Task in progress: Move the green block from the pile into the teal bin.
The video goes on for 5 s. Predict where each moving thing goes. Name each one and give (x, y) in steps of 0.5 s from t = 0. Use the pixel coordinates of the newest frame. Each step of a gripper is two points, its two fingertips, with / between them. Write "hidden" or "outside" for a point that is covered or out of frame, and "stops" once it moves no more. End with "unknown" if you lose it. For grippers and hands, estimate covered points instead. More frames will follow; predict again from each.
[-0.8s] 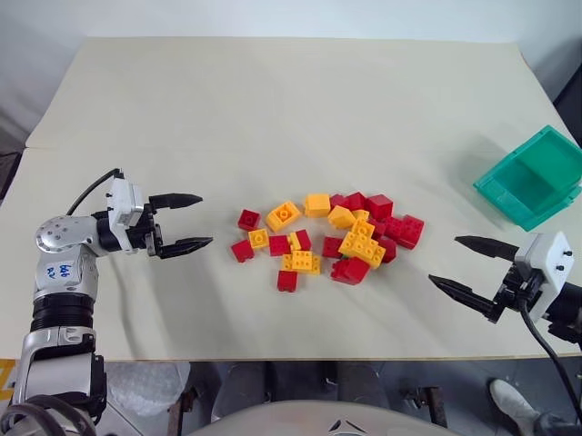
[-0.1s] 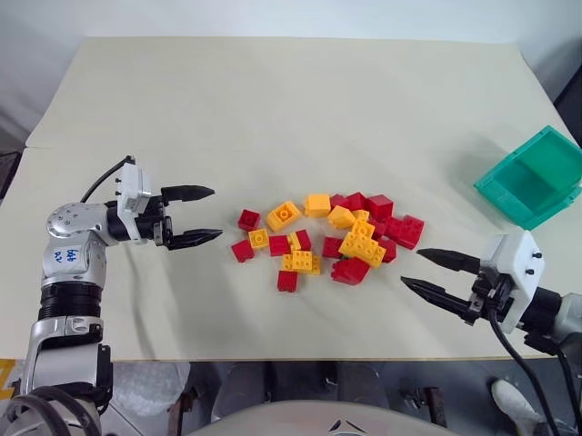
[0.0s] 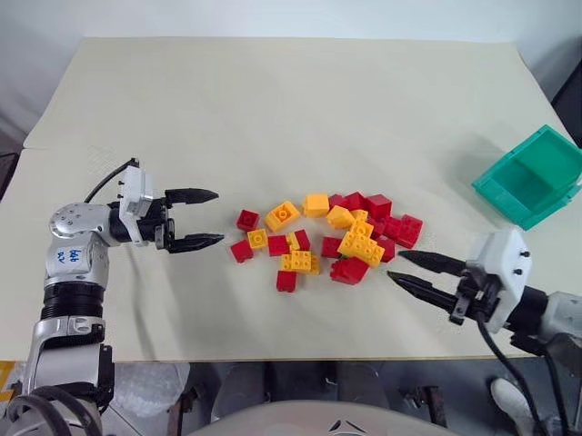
green block: hidden hidden (374, 235) (374, 234) (375, 233) (374, 235) (368, 240) (384, 213) hidden hidden (516, 176)
large yellow block: (362, 249) (360, 248) (399, 199) (407, 203) (412, 205) (412, 205) hidden (414, 201) stops
small yellow block: (362, 230) (362, 230) (368, 175) (365, 168) (363, 163) stops
small yellow block: (341, 217) (341, 217) (317, 231) stops
small yellow block: (359, 219) (359, 219) (360, 203) stops
red block: (355, 203) (355, 203) (354, 190) stops
red block: (378, 206) (378, 206) (384, 188) stops
red block: (409, 231) (409, 231) hidden hidden (442, 225) hidden hidden (443, 222) stops
red block: (394, 230) (394, 230) (409, 228) (411, 231) (413, 233) (413, 233) hidden (417, 233) stops
red block: (376, 227) (376, 227) (378, 213) (378, 213) (377, 213) (378, 216) (376, 222) (377, 219) (378, 213) stops
red block: (356, 268) (356, 268) (364, 280) (364, 280) (364, 280) (364, 280) (356, 283) (349, 287) stops
left gripper: (219, 195)/(225, 236) (238, 213)/(236, 260) (243, 213)/(240, 261) (250, 207)/(249, 254) (256, 205)/(256, 251) (257, 210)/(257, 256) (256, 217)/(256, 264) (265, 207)/(266, 254) (314, 177)/(321, 223) (305, 169)/(317, 212) (242, 181)/(255, 219)
right gripper: (397, 253)/(387, 272) (324, 277)/(323, 281) (369, 217)/(368, 221) (432, 226)/(413, 248) (437, 222)/(411, 255) (385, 216)/(364, 249) (376, 227)/(357, 260) (391, 202)/(372, 228) outside outside (463, 215)/(443, 253)

